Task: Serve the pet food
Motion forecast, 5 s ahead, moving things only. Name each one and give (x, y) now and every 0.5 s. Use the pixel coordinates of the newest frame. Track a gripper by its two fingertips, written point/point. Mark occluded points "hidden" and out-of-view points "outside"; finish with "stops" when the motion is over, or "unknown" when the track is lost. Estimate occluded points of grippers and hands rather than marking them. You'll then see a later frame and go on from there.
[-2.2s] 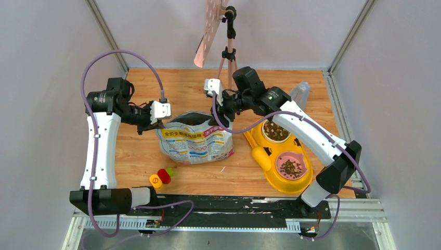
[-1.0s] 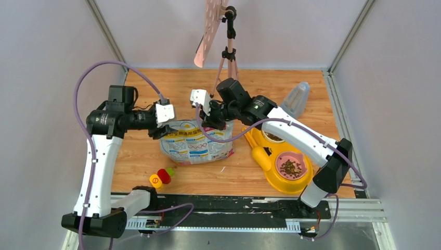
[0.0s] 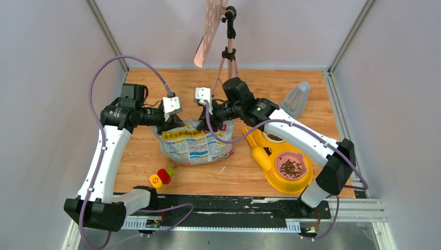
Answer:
robot's left gripper: (184, 125)/(184, 125) (185, 128)/(185, 129) (185, 129)/(185, 129) (179, 128)/(179, 130) (179, 127)/(179, 127) (177, 126)/(177, 126) (191, 121)/(192, 128) (198, 122)/(198, 122) (201, 121)/(201, 121) (199, 124)/(199, 124) (197, 123)/(197, 123)
robot's right gripper: (196, 129)/(197, 124) (195, 127)/(195, 126) (192, 132)/(193, 125) (190, 125)/(190, 124) (197, 122)/(197, 120) (221, 114)/(221, 113) (221, 120)/(222, 114) (212, 120)/(212, 119) (205, 122)/(205, 121) (201, 122)/(201, 122) (209, 120)/(209, 120)

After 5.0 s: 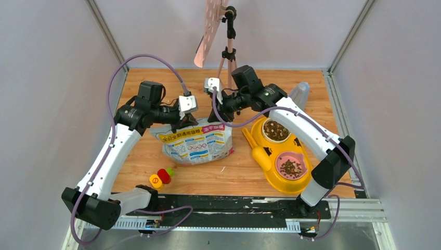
robot's left gripper: (197, 123)/(197, 123) (197, 124)/(197, 124) (196, 124)/(196, 124) (196, 124)/(196, 125) (187, 124)/(187, 126) (173, 128)/(173, 128) (166, 128)/(166, 128) (159, 128)/(160, 131) (156, 130)/(156, 130) (133, 123)/(137, 130) (126, 96)/(145, 106)
robot's right gripper: (209, 120)/(209, 120) (220, 120)/(220, 117) (227, 119)/(228, 109) (208, 124)/(208, 119) (210, 121)/(210, 121) (212, 120)/(212, 119) (212, 119)/(212, 119) (212, 119)/(212, 119) (212, 119)/(212, 118) (213, 119)/(213, 119) (241, 94)/(247, 84)

